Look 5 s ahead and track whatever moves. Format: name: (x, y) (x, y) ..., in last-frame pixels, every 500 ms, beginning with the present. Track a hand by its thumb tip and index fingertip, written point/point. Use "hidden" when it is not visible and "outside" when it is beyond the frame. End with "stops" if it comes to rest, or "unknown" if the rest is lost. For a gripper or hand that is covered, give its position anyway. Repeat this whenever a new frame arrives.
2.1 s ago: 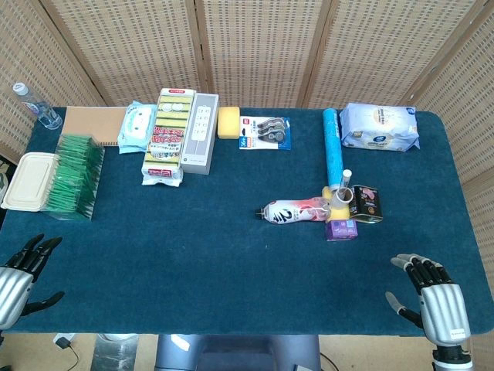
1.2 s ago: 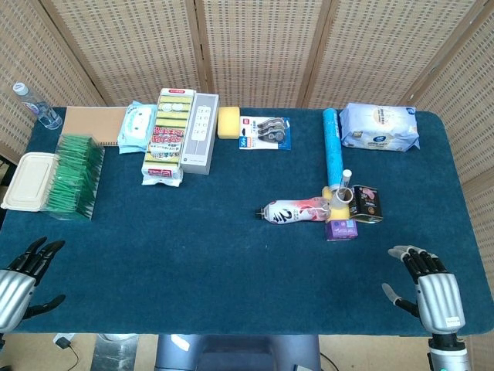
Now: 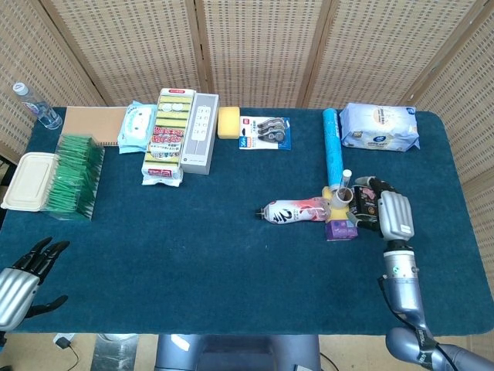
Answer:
clear test tube with white cap: (343, 188) (343, 188) (343, 188) (343, 188) (343, 188) (343, 188) (343, 188) (342, 191) (340, 196) stops
right hand: (347, 213)/(355, 181) (340, 204)/(350, 172) (337, 202)/(347, 171) (337, 201)/(348, 172) (336, 200)/(348, 174) (333, 198)/(340, 179) (333, 198)/(339, 184) (334, 198)/(340, 185) stops

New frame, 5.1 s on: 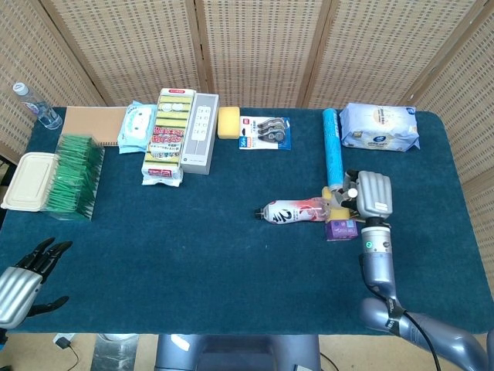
clear test tube with white cap: (343, 198) (343, 198) (343, 198) (345, 204) (352, 239) (349, 271) (343, 289) (330, 284) (309, 260) (310, 241) (325, 236)
right hand: (334, 194)/(343, 186) (335, 192)/(345, 187) (335, 192)/(345, 188) (335, 198)/(345, 195) (340, 234)/(350, 232) (335, 267)/(346, 264) (328, 285)/(339, 282) (313, 280)/(326, 277) (293, 254)/(306, 255) (295, 235)/(306, 236) (311, 228)/(321, 229)

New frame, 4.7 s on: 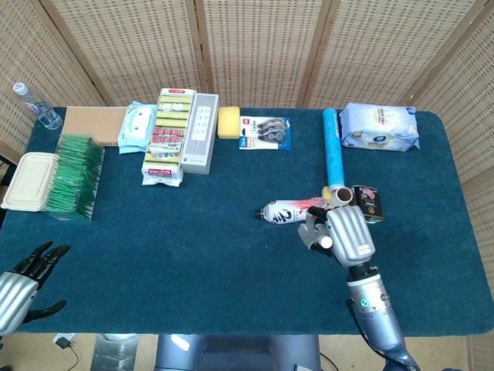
clear test tube with white cap: (315, 236) (332, 236) (339, 232) (333, 213) (335, 199) (340, 194) (341, 193) (343, 193) (342, 195) (339, 196) (337, 196)
right hand: (299, 228)/(310, 230) (319, 227)/(328, 228) (325, 222)/(335, 223) (321, 204)/(331, 204) (324, 191)/(334, 191) (330, 186)/(340, 187) (332, 185)/(341, 185) (334, 185)/(343, 185) (333, 187)/(342, 186) (331, 189)/(339, 188) (329, 191)/(335, 188)

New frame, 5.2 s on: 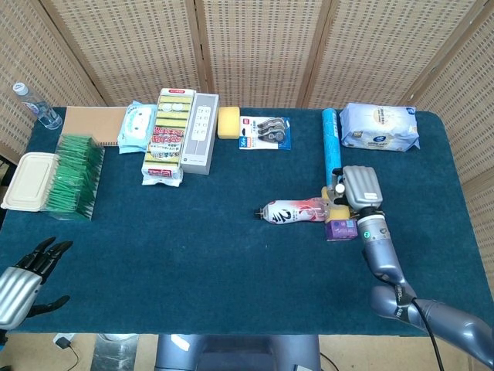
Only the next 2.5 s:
right hand: (328, 191)/(333, 188) (329, 191)/(332, 181) (336, 196)/(337, 173) (349, 198)/(351, 165) (363, 197)/(368, 157) (388, 219)/(392, 182)

